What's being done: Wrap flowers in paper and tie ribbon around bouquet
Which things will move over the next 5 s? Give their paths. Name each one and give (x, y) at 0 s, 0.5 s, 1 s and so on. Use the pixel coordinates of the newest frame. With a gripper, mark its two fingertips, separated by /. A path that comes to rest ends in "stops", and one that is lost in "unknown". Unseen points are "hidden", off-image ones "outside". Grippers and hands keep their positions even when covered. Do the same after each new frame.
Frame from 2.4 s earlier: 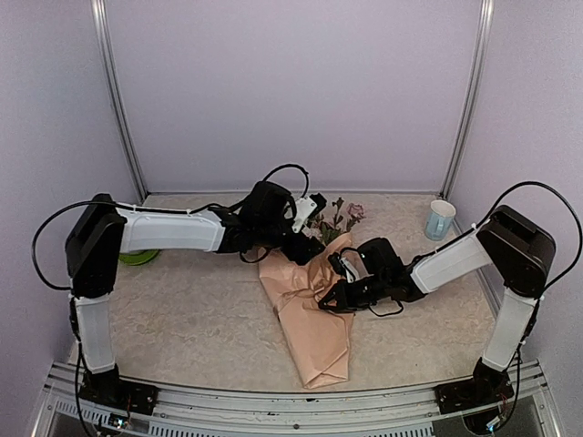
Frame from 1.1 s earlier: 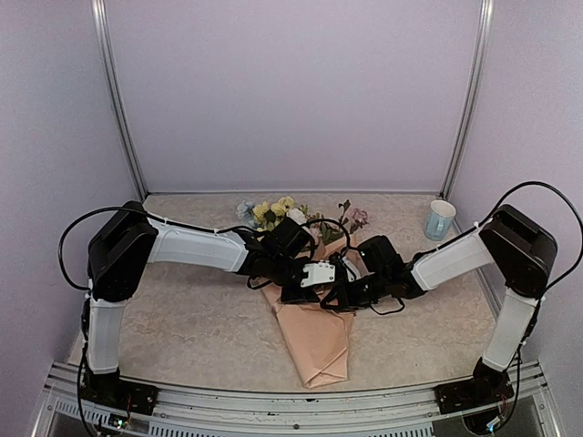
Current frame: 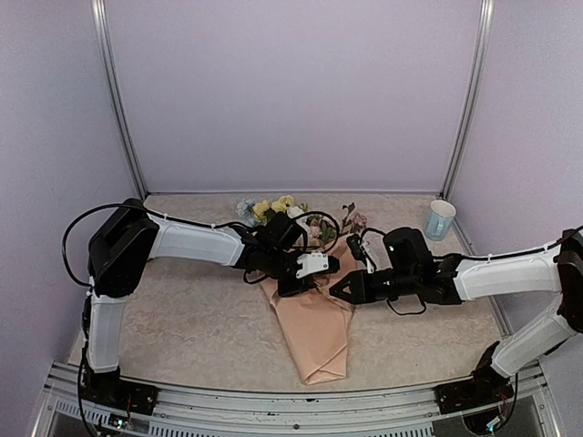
tan satin ribbon: (318, 291) (315, 286) (315, 293) (305, 291) (303, 299) (302, 293) (302, 293) (306, 296) (308, 296) (303, 290) (304, 293)
robot's left gripper: (313, 287)/(313, 287) (311, 281)/(311, 281) (312, 286)/(312, 286) (297, 275)/(297, 275) (300, 286)/(300, 286) (307, 274)/(307, 274) (308, 273)/(308, 273) (306, 272)/(307, 273) (292, 249)/(311, 265) (263, 253)/(278, 255) (275, 262)/(289, 263)
robot's right gripper: (331, 291)/(337, 291) (316, 326)/(320, 326) (315, 325)/(320, 325) (317, 324)/(321, 323) (310, 302)/(315, 301) (309, 284)/(315, 283) (305, 290)/(313, 288) (309, 293)/(309, 293) (318, 305)/(318, 305) stops

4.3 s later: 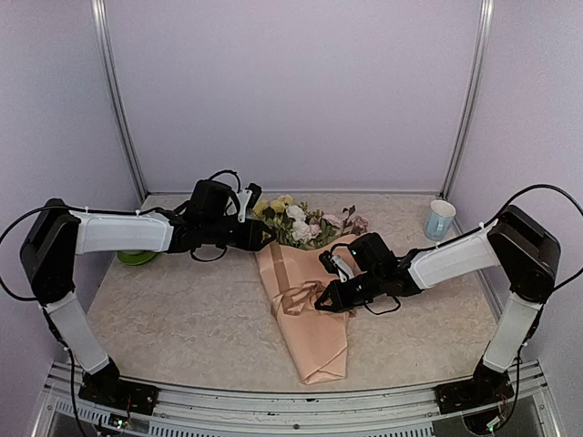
flower bouquet in peach paper: (306, 279) (306, 279) (306, 279) (306, 278) (305, 277) (305, 277) (306, 272) (303, 248) (305, 266) stops
tan satin ribbon: (302, 289) (304, 293) (304, 291) (305, 290) (307, 289) (306, 286) (304, 274) (310, 273) (306, 298) (316, 288) (326, 279)
robot's left gripper: (263, 235)/(276, 238) (271, 262)/(285, 263) (287, 262)/(287, 262) (267, 257)/(267, 257) (255, 257)/(255, 257) (258, 253)/(258, 253) (272, 248)/(272, 248) (161, 268)/(161, 268) (147, 277)/(147, 277) (148, 280)/(148, 280) (235, 241)/(236, 241)
robot's right gripper: (317, 305)/(317, 305) (317, 305)/(317, 305) (317, 306)/(317, 306) (314, 304)/(314, 304) (333, 291)/(333, 291) (315, 259)/(315, 259) (304, 236)/(304, 236) (466, 280)/(466, 280) (460, 305)/(460, 305) (462, 303)/(462, 303) (426, 199)/(426, 199)

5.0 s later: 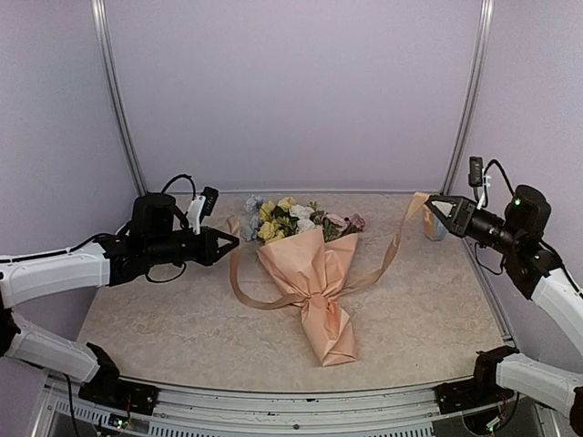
flower bouquet in peach paper: (308, 267) (308, 267) (308, 267) (308, 267) (307, 267) (302, 271) (296, 269) stops
tan satin ribbon: (326, 279) (319, 278) (312, 277) (305, 277) (293, 280) (286, 281) (284, 281) (283, 286) (285, 287) (303, 308) (304, 309)
robot's left gripper: (235, 241)/(236, 241) (246, 233)/(264, 266) (332, 248)/(336, 267) (336, 236)/(336, 236) (322, 215)/(322, 215) (328, 216)/(328, 216) (339, 224)/(339, 224) (320, 225)/(320, 225) (333, 231)/(333, 231) (373, 278)/(382, 315) (232, 246)/(249, 254)
robot's right gripper: (426, 199)/(426, 199) (361, 195)/(361, 195) (339, 196)/(339, 196) (345, 202)/(348, 197) (324, 304)/(329, 296) (305, 334)/(311, 327) (286, 333)/(292, 325) (283, 314)/(291, 300) (353, 256)/(368, 243) (420, 235)/(445, 242) (393, 244)/(415, 246)

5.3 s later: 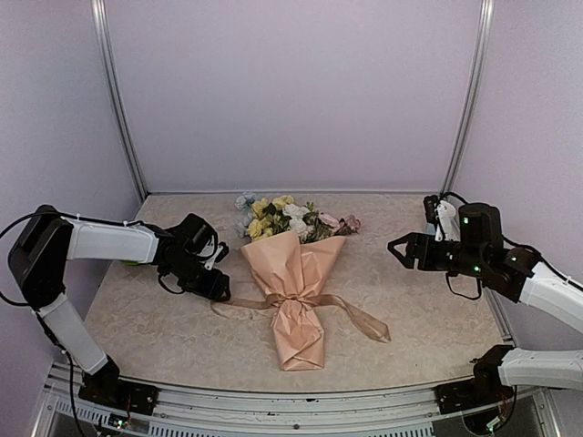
tan satin ribbon: (304, 310) (306, 308) (310, 309) (314, 309) (315, 311) (314, 312) (315, 313) (315, 316) (315, 317) stops
robot's left gripper: (208, 291)/(228, 297) (223, 295)/(223, 295) (269, 253)/(269, 253) (283, 262)/(283, 262) (282, 266)/(283, 268) (333, 292)/(335, 313) (258, 285)/(268, 308) (280, 294)/(283, 304) (283, 306)/(283, 306) (276, 304)/(280, 314) (274, 280)/(279, 306)
robot's right gripper: (390, 245)/(410, 247) (388, 246)/(407, 247) (318, 268)/(327, 254) (275, 294)/(283, 282) (280, 273)/(280, 273) (294, 271)/(294, 271) (292, 275)/(292, 275) (289, 277)/(289, 277) (289, 277)/(289, 277) (288, 282)/(288, 282) (293, 296)/(293, 296)

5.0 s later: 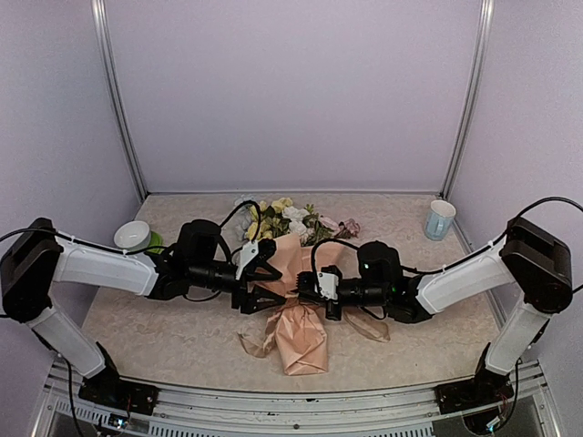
tan satin ribbon: (313, 321) (313, 321) (313, 321) (313, 321) (313, 321) (313, 321) (300, 302) (271, 301) (265, 312) (268, 321) (269, 323)
robot's left gripper: (281, 277)/(284, 301) (288, 285)/(288, 297) (287, 292)/(287, 292) (283, 298)/(283, 298) (285, 294)/(285, 294) (286, 296)/(286, 296) (289, 301)/(289, 301) (296, 324)/(296, 324) (297, 328)/(297, 328) (292, 322)/(292, 322) (281, 311)/(281, 311)
robot's right gripper: (291, 295)/(291, 295) (289, 291)/(289, 291) (290, 295)/(290, 291) (314, 287)/(327, 255) (372, 311)/(394, 304) (380, 336)/(392, 333) (348, 257)/(348, 257) (224, 235)/(224, 235) (192, 261)/(211, 244) (221, 231)/(245, 209) (311, 294)/(315, 271)

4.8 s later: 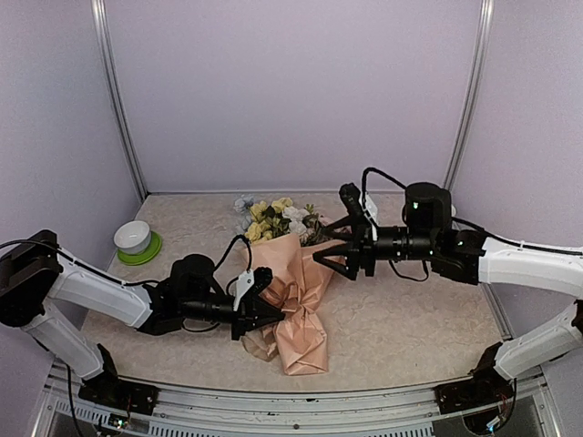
tan satin ribbon: (270, 323) (268, 323) (262, 321) (260, 320) (260, 320) (260, 320) (266, 319) (290, 319) (299, 323) (298, 325) (296, 327)
robot's left gripper: (283, 315)/(283, 315) (281, 305)/(281, 305) (283, 296)/(283, 296) (271, 279)/(279, 289) (195, 310)/(221, 305) (214, 307)/(215, 307) (248, 306)/(248, 306) (343, 301)/(343, 301) (346, 300)/(354, 330) (291, 267)/(302, 290) (237, 282)/(252, 290)
robot's right gripper: (314, 257)/(323, 232) (293, 310)/(294, 287) (283, 304)/(284, 296) (285, 299)/(285, 299) (285, 301)/(285, 301) (285, 301)/(285, 301) (285, 277)/(285, 277) (283, 278)/(283, 278) (286, 278)/(286, 278) (285, 278)/(285, 278) (255, 288)/(256, 287)

